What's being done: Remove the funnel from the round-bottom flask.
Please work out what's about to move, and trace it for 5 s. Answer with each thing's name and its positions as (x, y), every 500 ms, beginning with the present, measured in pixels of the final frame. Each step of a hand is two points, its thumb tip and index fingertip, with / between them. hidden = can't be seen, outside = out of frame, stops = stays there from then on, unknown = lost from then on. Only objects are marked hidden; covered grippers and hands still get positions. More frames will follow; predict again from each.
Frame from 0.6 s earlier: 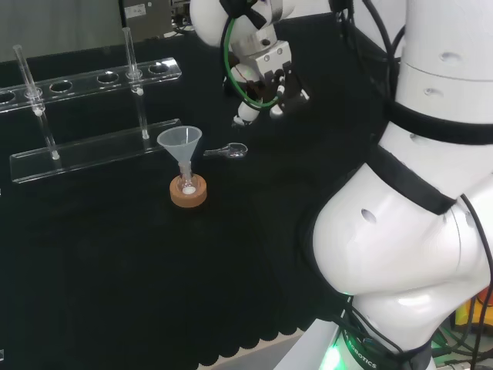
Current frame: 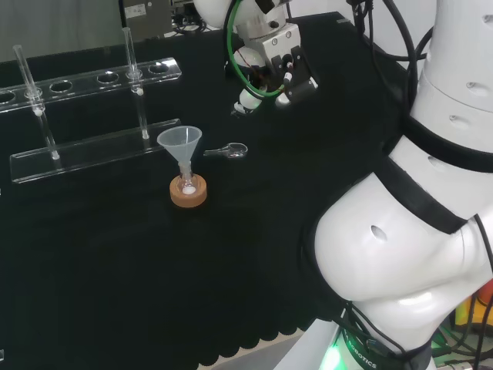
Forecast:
white and black robot hand: (236, 113)/(230, 76) (217, 121)/(208, 81) (197, 129)/(186, 86) (182, 137)/(171, 96) (178, 144)/(167, 107) (178, 149)/(166, 112) (180, 153)/(168, 116) (180, 156)/(167, 121) (181, 162)/(166, 126) (183, 163)/(171, 132) (185, 159)/(175, 134)

